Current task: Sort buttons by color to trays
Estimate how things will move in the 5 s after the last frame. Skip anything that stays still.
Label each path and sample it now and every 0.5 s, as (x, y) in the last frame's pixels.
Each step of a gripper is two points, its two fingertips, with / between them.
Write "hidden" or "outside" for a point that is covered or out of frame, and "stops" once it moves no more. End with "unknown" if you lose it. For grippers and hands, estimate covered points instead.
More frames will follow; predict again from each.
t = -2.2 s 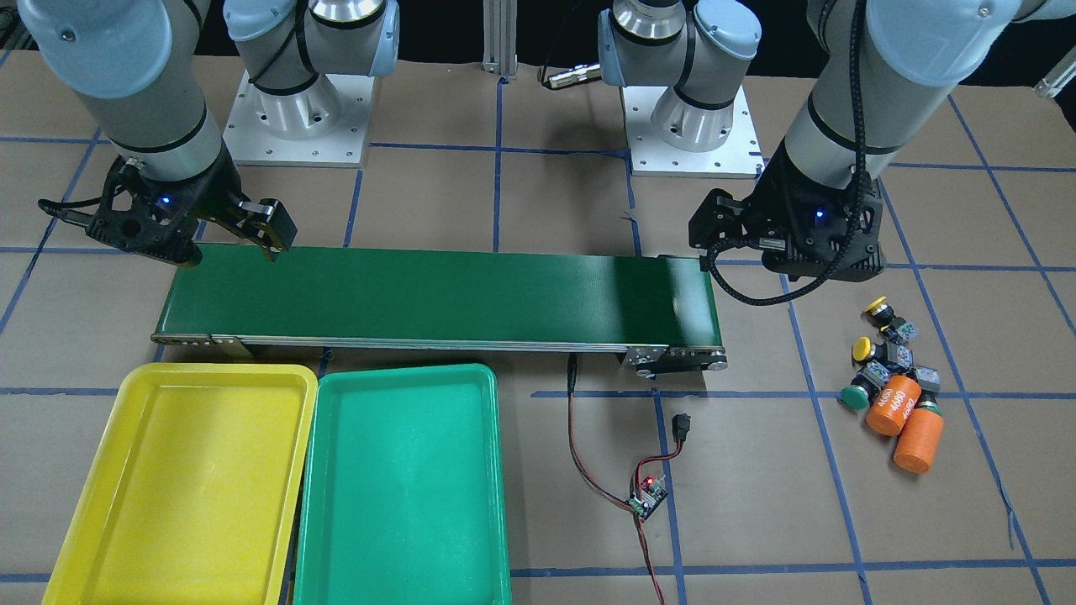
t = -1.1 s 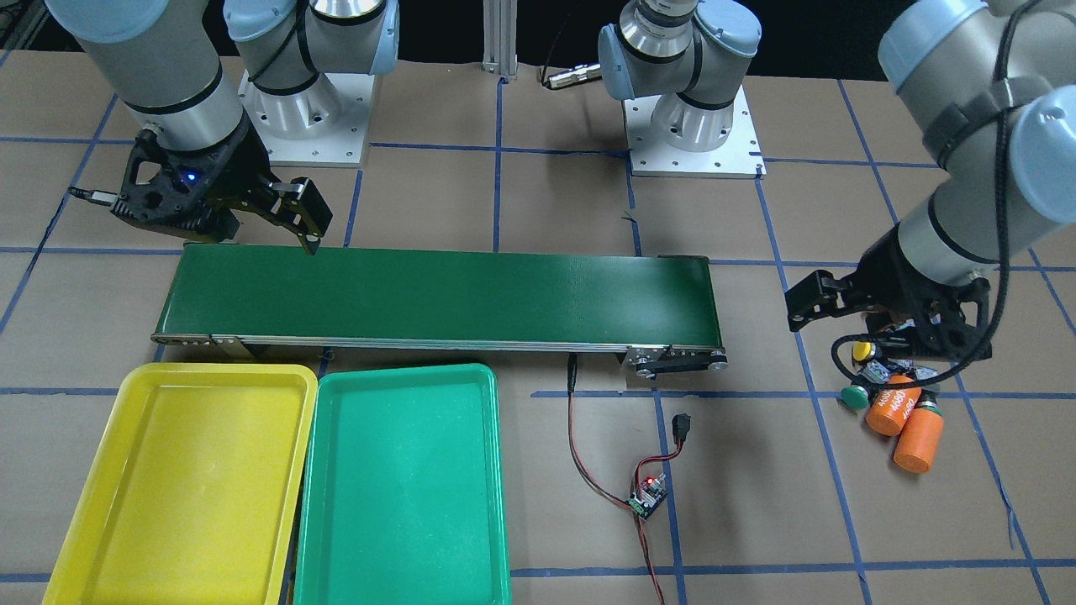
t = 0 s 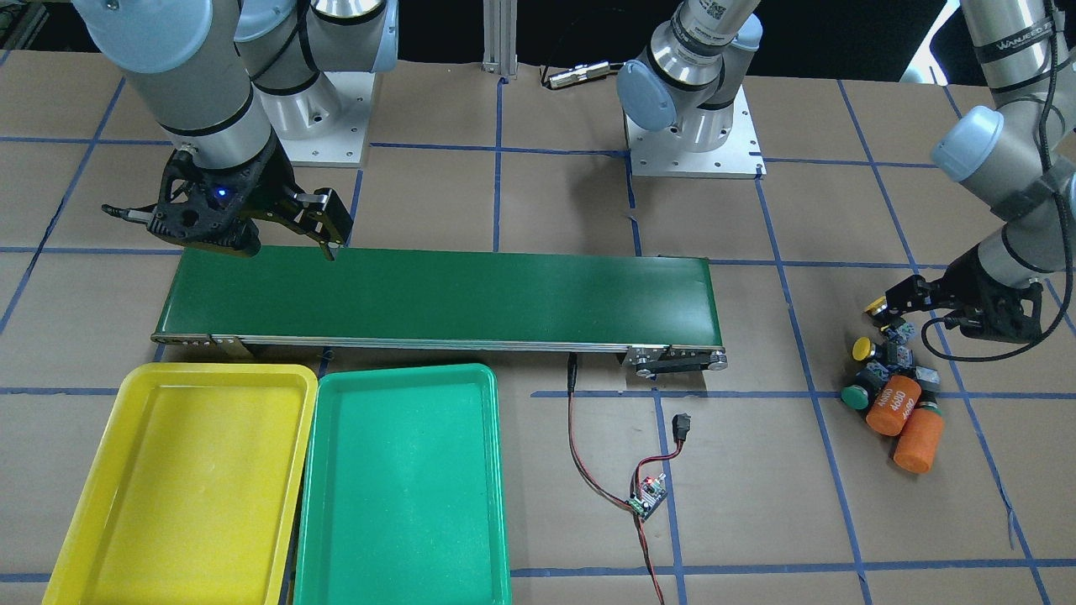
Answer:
yellow push button: (889, 319) (888, 317) (887, 315) (863, 319) (817, 329) (768, 328) (718, 321) (672, 314) (661, 312) (650, 310) (639, 309)
robot's left gripper: (941, 327)/(886, 320) (915, 333)/(864, 330) (905, 332)/(865, 329) (895, 324)/(871, 323) (850, 344)/(822, 339) (750, 341)/(722, 334) (703, 327)/(676, 318) (697, 319)/(661, 308) (788, 334)/(728, 322) (881, 353)/(827, 333) (924, 361)/(869, 338)

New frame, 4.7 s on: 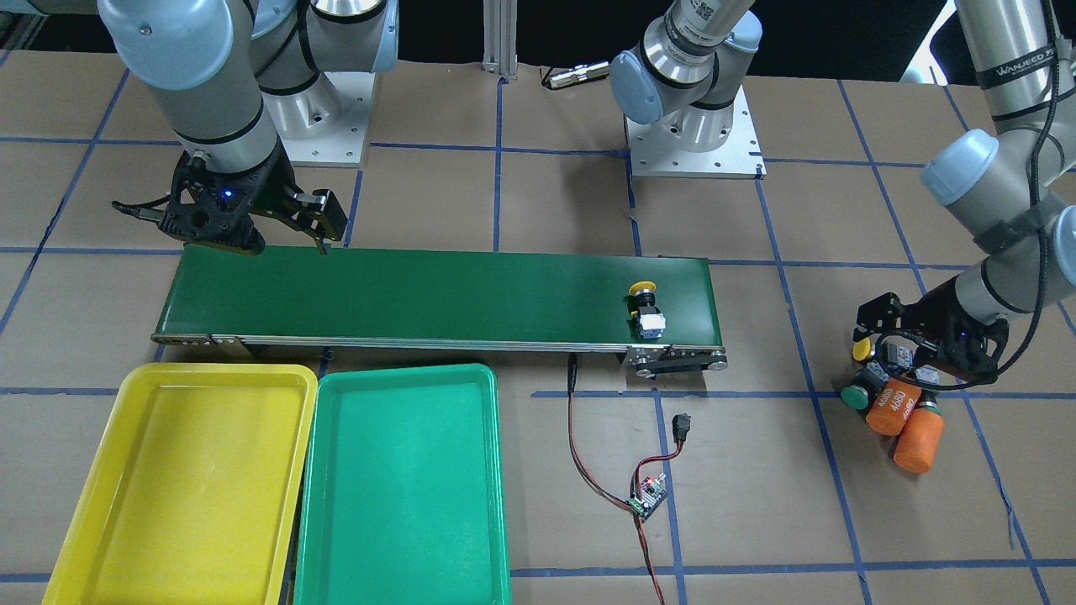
yellow push button: (646, 309) (634, 309) (623, 309) (611, 309) (600, 309) (588, 309) (576, 309) (564, 308) (552, 307) (540, 306) (527, 306)
yellow push button: (881, 353) (881, 353) (881, 353) (881, 353) (881, 353) (880, 352) (809, 329) (739, 305) (688, 296) (675, 304) (661, 312)
robot's left gripper: (905, 361)/(851, 338) (925, 358)/(872, 337) (913, 362)/(863, 341) (913, 361)/(863, 341) (905, 362)/(856, 343) (899, 363)/(855, 346) (880, 337)/(838, 326) (786, 299)/(738, 296) (700, 290)/(652, 290) (679, 299)/(633, 298) (693, 308)/(636, 306)
robot's right gripper: (325, 248)/(253, 233) (325, 248)/(253, 233) (326, 250)/(255, 235) (330, 253)/(259, 239) (330, 253)/(259, 239) (332, 255)/(261, 240) (334, 257)/(264, 243) (335, 256)/(266, 242) (338, 254)/(271, 240) (338, 254)/(270, 240) (347, 252)/(279, 240)

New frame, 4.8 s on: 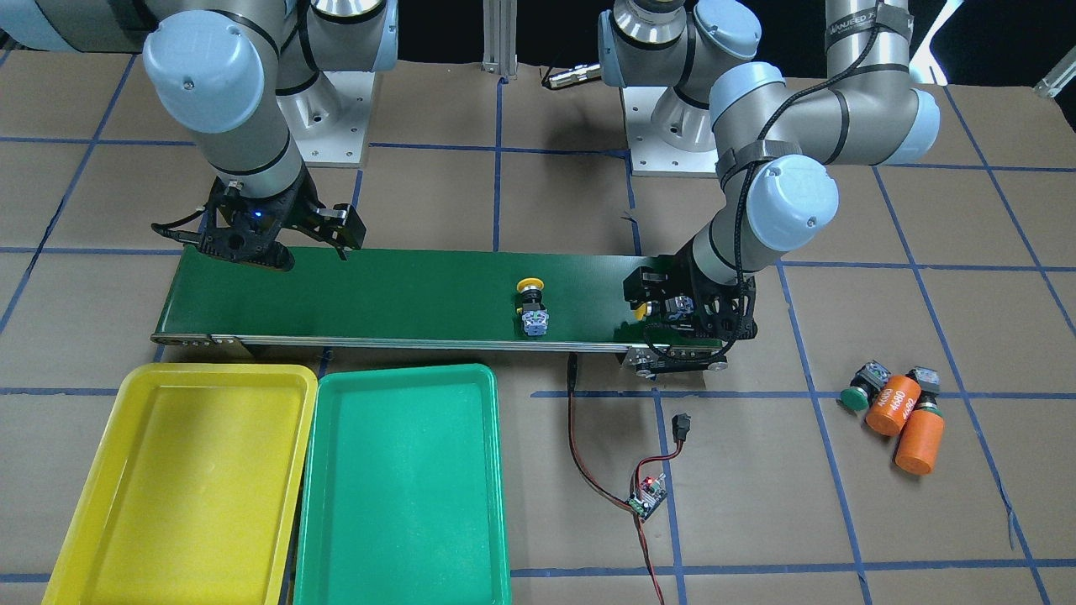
yellow push button: (531, 306) (519, 306) (506, 305) (494, 305) (481, 304) (468, 304) (454, 304) (441, 304) (428, 304) (415, 304) hidden
yellow push button: (666, 309) (651, 317) (638, 317) (626, 316) (614, 316) (601, 316) (587, 315) (574, 314) (561, 314) (548, 314) (535, 314)
plain orange cylinder: (920, 440) (920, 440) (920, 440) (920, 440) (920, 441) (923, 444) (928, 442) (925, 430) (824, 374) (723, 317) (671, 294)
robot's left gripper: (684, 305)/(634, 303) (716, 315)/(657, 314) (872, 376)/(808, 369) (1003, 444)/(934, 427) (984, 454)/(924, 434) (966, 458)/(910, 434) (940, 450)/(903, 433) (939, 435)/(908, 419) (847, 388)/(817, 363) (720, 314)/(700, 286) (675, 308)/(659, 281)
robot's right gripper: (345, 253)/(277, 240) (347, 253)/(278, 241) (346, 254)/(278, 242) (346, 254)/(278, 241) (346, 253)/(278, 240) (346, 256)/(277, 243) (339, 265)/(269, 252) (332, 270)/(261, 256) (342, 297)/(273, 285) (384, 290)/(314, 286) (419, 289)/(353, 290)

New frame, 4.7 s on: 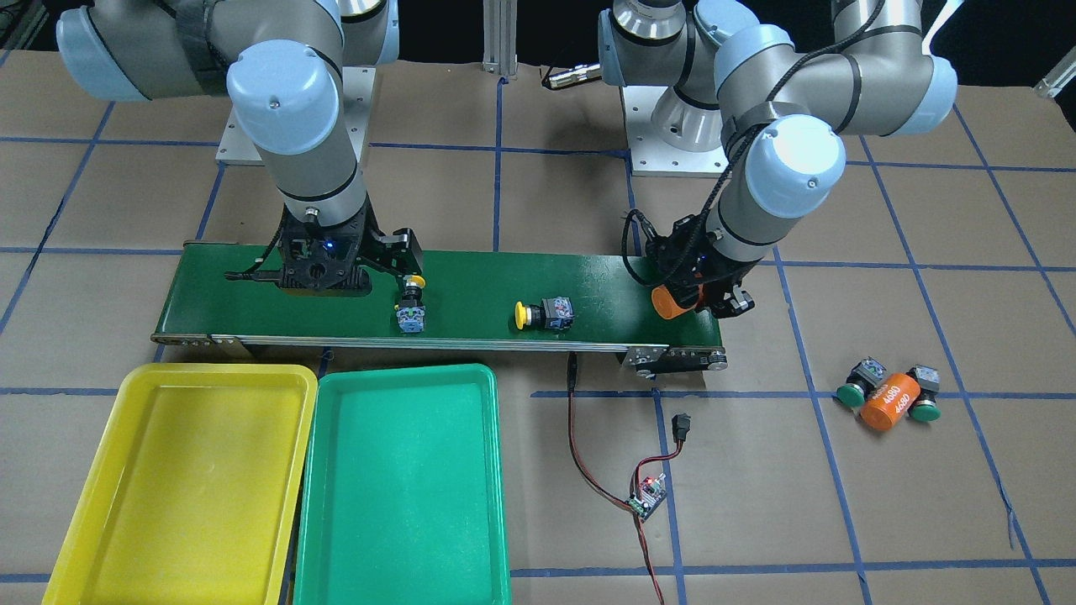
yellow push button: (410, 304) hidden hidden hidden (341, 341) (290, 425) (230, 524) (226, 533) stops
yellow push button: (543, 314) (530, 314) (516, 313) (503, 313) (491, 313) (477, 313) (464, 313) (450, 312) (437, 312) (424, 311) (410, 311)
plain orange cylinder: (683, 294) (662, 294) (642, 294) (625, 293) (612, 291) (598, 290) (585, 289) (572, 289) (559, 288) (546, 287) (533, 287)
orange cylinder with white print: (889, 400) (889, 400) (889, 400) (889, 400) (889, 400) (890, 401) (891, 403) (832, 363) (767, 320) (703, 276) (678, 276)
robot's left gripper: (697, 305)/(679, 278) (669, 312)/(653, 284) (698, 321)/(665, 275) (820, 322)/(771, 277) (944, 384)/(885, 348) (926, 417)/(874, 383) (909, 423)/(866, 392) (901, 416)/(876, 397) (848, 364)/(823, 340) (710, 292)/(690, 265) (669, 286)/(651, 261)
robot's right gripper: (402, 286)/(334, 285) (425, 290)/(360, 292) (421, 307)/(359, 308) (389, 317)/(359, 316) (363, 348)/(333, 346) (262, 488)/(228, 484) (231, 516)/(176, 510) (256, 372)/(181, 348) (356, 329)/(308, 288) (395, 333)/(359, 288) (400, 331)/(370, 284)

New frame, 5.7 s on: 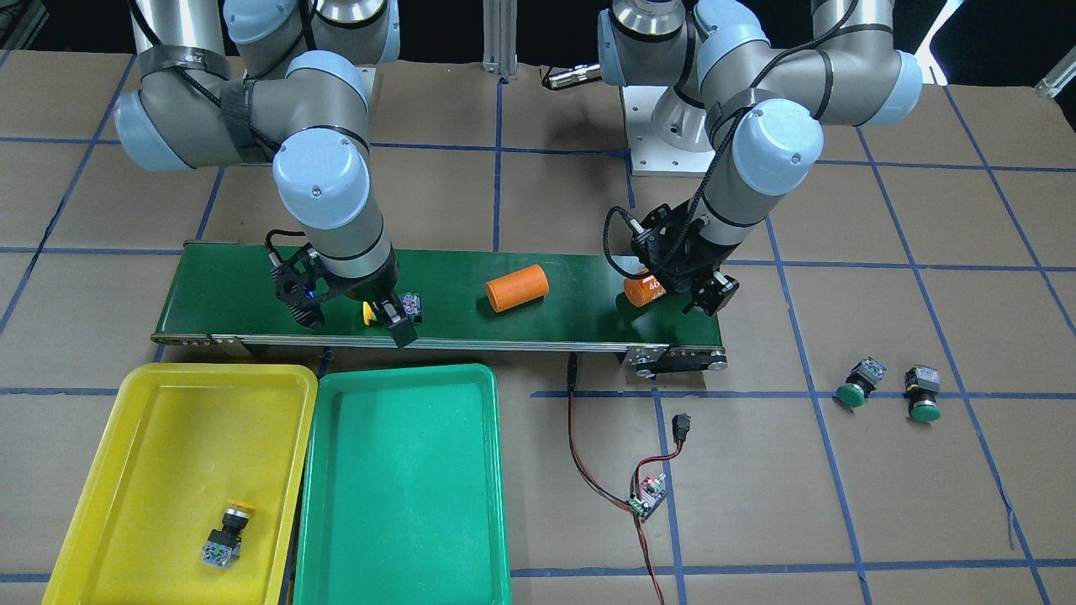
yellow push button: (392, 311) (378, 311) (357, 328) (317, 366) (219, 463) (207, 480) (209, 483) stops
plain orange cylinder: (516, 287) (504, 287) (493, 286) (481, 286) (468, 286) (455, 286) (442, 286) (429, 286) (417, 285) (403, 284) (390, 284)
orange cylinder with white print: (654, 284) (643, 281) (632, 281) (621, 281) (609, 282) (598, 284) (586, 285) (575, 287) (563, 287) (551, 287) (539, 287)
green push button: (861, 382) (861, 382) (861, 382) (861, 382) (861, 382) (861, 382) (861, 382) (861, 382) (862, 380) (862, 378) (792, 346)
robot's left gripper: (682, 307)/(645, 263) (807, 351)/(751, 309) (889, 395)/(826, 378) (912, 396)/(852, 396) (916, 392)/(860, 398) (958, 414)/(900, 424) (923, 384)/(875, 407) (897, 378)/(853, 401) (885, 371)/(842, 393) (877, 372)/(840, 391) (848, 353)/(805, 367)
robot's right gripper: (403, 336)/(374, 289) (403, 332)/(378, 292) (396, 329)/(379, 305) (335, 374)/(313, 351) (217, 468)/(189, 444) (220, 433)/(163, 392) (318, 291)/(242, 261) (360, 259)/(279, 240) (353, 260)/(271, 247) (347, 259)/(263, 251) (337, 259)/(252, 254)

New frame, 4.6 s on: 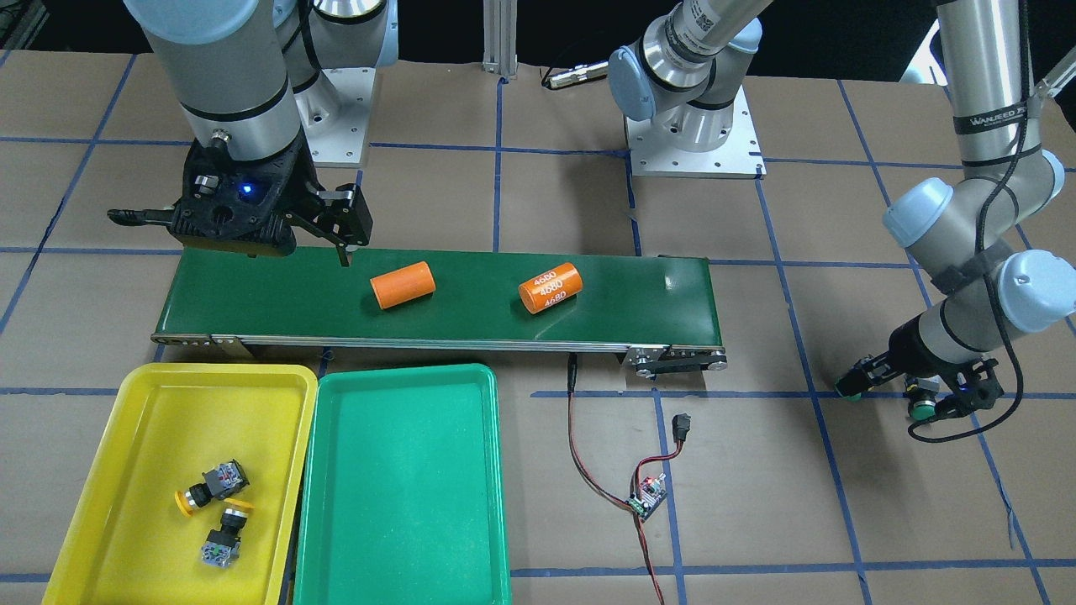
plain orange cylinder: (402, 284) (388, 284) (375, 284) (361, 284) (348, 284) (335, 283) (322, 282) (309, 282) (296, 282) (282, 282) (269, 283)
orange cylinder with white print: (550, 287) (537, 287) (524, 287) (512, 287) (499, 287) (486, 287) (474, 287) (461, 287) (448, 286) (435, 286) (422, 286)
green push button: (863, 378) (781, 342) (700, 305) (651, 298) (636, 311) (624, 312) (613, 313) (601, 312) (589, 312) (577, 311) (563, 311)
green push button: (923, 393) (923, 393) (923, 393) (923, 393) (923, 393) (923, 393) (923, 393) (918, 387) (914, 380) (909, 372) (833, 349)
robot's left gripper: (876, 371)/(839, 390) (837, 350)/(793, 362) (729, 302)/(677, 302) (683, 296)/(629, 294) (714, 296)/(653, 298) (862, 330)/(802, 337) (954, 386)/(896, 383) (965, 409)/(912, 399) (939, 391)/(905, 384) (914, 368)/(890, 363) (793, 321)/(768, 317)
robot's right gripper: (345, 259)/(261, 251) (336, 259)/(251, 254) (331, 259)/(246, 253) (326, 256)/(242, 250) (326, 254)/(243, 247) (321, 255)/(238, 247) (324, 255)/(243, 247) stops

